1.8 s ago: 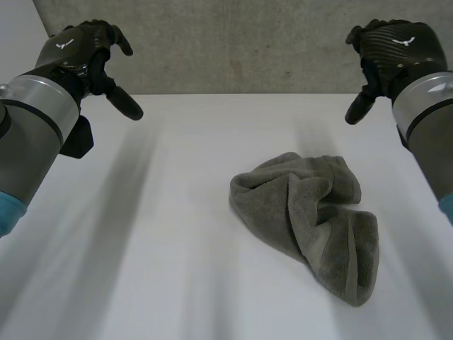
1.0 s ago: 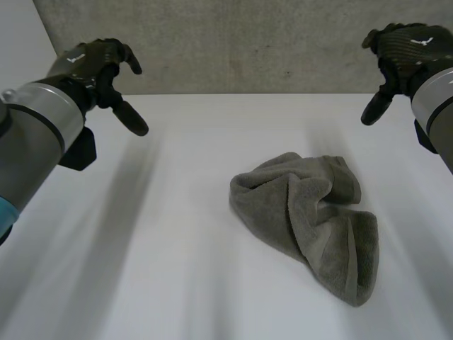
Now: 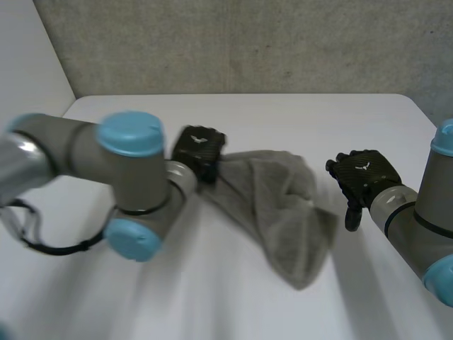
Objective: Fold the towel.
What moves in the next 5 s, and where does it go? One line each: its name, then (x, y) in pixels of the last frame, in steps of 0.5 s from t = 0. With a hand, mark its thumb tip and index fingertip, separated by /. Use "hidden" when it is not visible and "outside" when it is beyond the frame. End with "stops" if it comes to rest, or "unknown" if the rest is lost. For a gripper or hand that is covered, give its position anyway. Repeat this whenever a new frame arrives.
grey towel: (272, 205) (218, 236) (204, 244) (204, 246) (219, 129) (180, 149) (202, 188) (225, 205) (231, 208) (228, 211) (223, 214)
left robot hand: (211, 181)/(221, 163) (196, 271)/(210, 244) (172, 227)/(180, 179) (177, 217)/(186, 192) (136, 44)/(142, 27) (118, 148)/(120, 132) (104, 206)/(111, 187) (110, 186)/(120, 142) (133, 176)/(149, 146) (131, 183)/(149, 153) (122, 191)/(141, 155)
right robot hand: (351, 228)/(328, 169) (336, 236)/(310, 176) (300, 237)/(271, 178) (266, 237)/(247, 209) (280, 41)/(270, 23) (290, 172)/(268, 145) (334, 220)/(308, 194) (350, 231)/(316, 190) (349, 243)/(314, 199) (348, 248)/(313, 205) (347, 251)/(312, 207)

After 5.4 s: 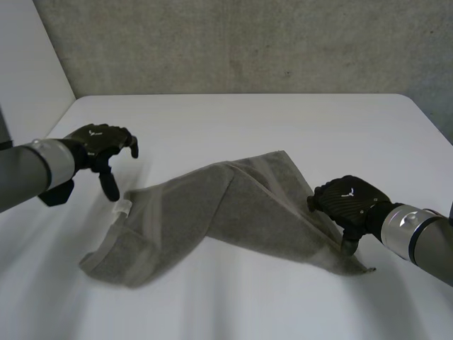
grey towel: (219, 216) (219, 216) (219, 216) (219, 215) (215, 213) (210, 211) (208, 212) (207, 215) (206, 197) (216, 103) (237, 132)
left robot hand: (115, 198)/(135, 157) (141, 208)/(156, 174) (150, 203)/(162, 178) (152, 196)/(161, 178) (138, 192)/(149, 173) (124, 188)/(137, 169) (113, 191)/(126, 171) (103, 196)/(115, 176) (77, 161)/(88, 142) (14, 20)/(26, 4) (80, 55)/(88, 35)
right robot hand: (347, 253)/(311, 209) (344, 261)/(308, 216) (345, 262)/(310, 217) (346, 261)/(313, 218) (347, 253)/(320, 220) (348, 246)/(326, 222) (346, 248)/(327, 223) (343, 256)/(324, 226) (361, 221)/(341, 195) (435, 21)/(420, 4) (343, 51)/(328, 25)

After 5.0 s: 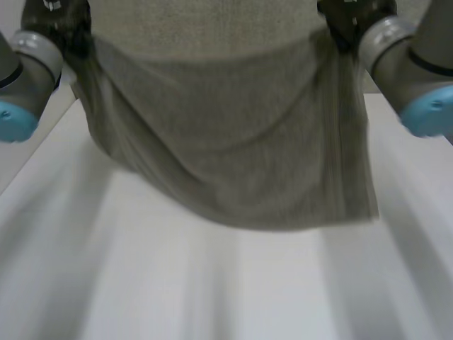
grey towel: (237, 132) (197, 81) (221, 157) (238, 190) (239, 195) (239, 193) (239, 193) (241, 193) (250, 194) (260, 195) (259, 197)
left robot hand: (80, 55)/(88, 35) (93, 69)/(97, 51) (73, 153)/(84, 135) (85, 176)/(99, 154) (111, 172)/(122, 143) (123, 178)/(132, 135) (114, 175)/(121, 126) (113, 182)/(111, 133) stops
right robot hand: (343, 51)/(328, 25) (326, 93)/(306, 69) (367, 182)/(343, 156) (405, 175)/(381, 149) (368, 177)/(346, 148) (358, 177)/(337, 134) (375, 190)/(351, 136) (373, 226)/(352, 179) (389, 220)/(373, 182) (405, 214)/(393, 186) (375, 213)/(365, 190)

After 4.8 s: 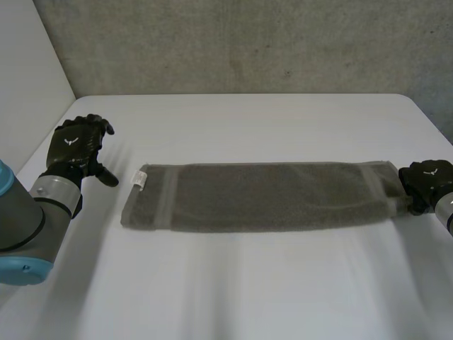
grey towel: (265, 196) (250, 197) (234, 198) (228, 198) (230, 198) (229, 198) (227, 198) (227, 198) (243, 204) (253, 215) (247, 218)
left robot hand: (115, 183)/(113, 133) (115, 183)/(112, 133) (114, 183)/(111, 133) (151, 197)/(157, 146) (214, 222)/(234, 169) (187, 209)/(191, 161) (144, 208)/(149, 159) (138, 190)/(144, 156) (140, 197)/(141, 151) (146, 185)/(142, 136) (161, 190)/(159, 140)
right robot hand: (414, 211)/(405, 188) (317, 216)/(304, 192) (220, 222)/(203, 196) (233, 229)/(213, 195) (319, 237)/(296, 193) (318, 240)/(294, 196) (314, 232)/(293, 190) (303, 234)/(285, 197) (329, 226)/(314, 196) (295, 205)/(273, 167) (237, 260)/(203, 215)

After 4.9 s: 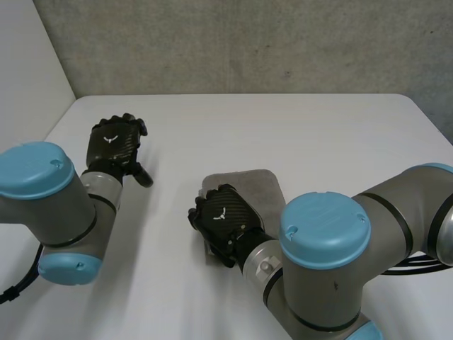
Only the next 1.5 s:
left robot hand: (149, 184)/(145, 135) (210, 213)/(214, 164) (229, 232)/(236, 183) (224, 239)/(231, 191)
right robot hand: (229, 264)/(193, 222) (269, 244)/(244, 189) (282, 237)/(261, 178) (279, 239)/(258, 181)

